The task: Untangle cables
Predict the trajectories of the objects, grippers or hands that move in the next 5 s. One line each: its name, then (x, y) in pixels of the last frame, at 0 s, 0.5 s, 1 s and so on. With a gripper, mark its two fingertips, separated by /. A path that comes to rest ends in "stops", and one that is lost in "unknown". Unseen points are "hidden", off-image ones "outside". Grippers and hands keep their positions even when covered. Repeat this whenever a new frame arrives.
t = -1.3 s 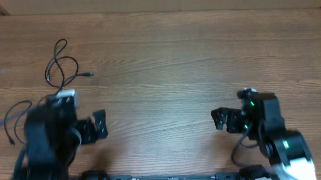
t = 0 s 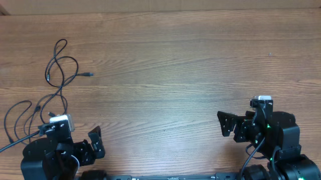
robot's left gripper: (67, 135)/(99, 128) (67, 135)/(99, 128) (67, 135)/(99, 128) (67, 135)/(99, 128) (67, 135)/(99, 128) (67, 135)/(99, 128) (67, 135)/(99, 128) (73, 122)/(103, 117) (85, 110)/(111, 108) (83, 98)/(112, 101) (91, 105)/(117, 107)
robot's right gripper: (220, 114)/(245, 113) (232, 99)/(258, 98) (241, 93)/(269, 91) (231, 98)/(256, 96) (228, 101)/(252, 100) stops

